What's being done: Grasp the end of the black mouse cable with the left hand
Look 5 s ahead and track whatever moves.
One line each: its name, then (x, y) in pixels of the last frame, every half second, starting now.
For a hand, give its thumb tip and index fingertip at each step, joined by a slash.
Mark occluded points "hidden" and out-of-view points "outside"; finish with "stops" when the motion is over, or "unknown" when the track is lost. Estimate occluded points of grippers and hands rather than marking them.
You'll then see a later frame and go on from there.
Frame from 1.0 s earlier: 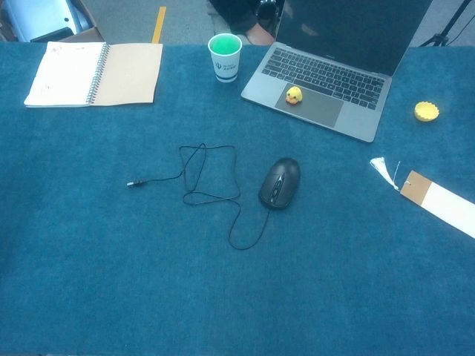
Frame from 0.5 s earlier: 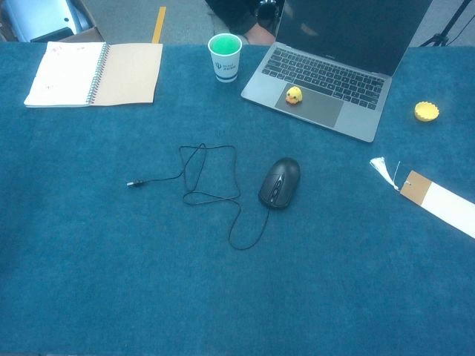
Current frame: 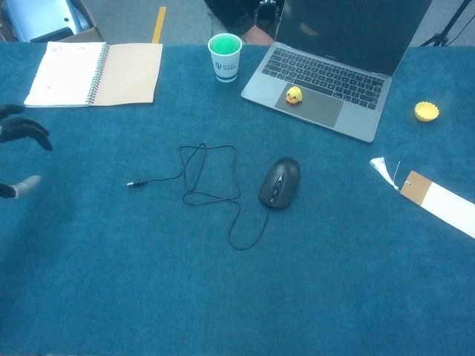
black mouse cable: (206, 188) (206, 188) (206, 188) (206, 188) (206, 188) (206, 188) (206, 188) (206, 191) (205, 187) (212, 185) (225, 185)
left robot hand: (39, 178)/(50, 149) (92, 191)/(102, 165) (120, 189)/(127, 167) (128, 189)/(133, 170) (134, 190)/(137, 177) (138, 190)/(139, 179) (139, 190)/(140, 182) (137, 188)/(137, 183) (130, 161)/(130, 155) (144, 145)/(144, 137) (173, 137)/(174, 127)

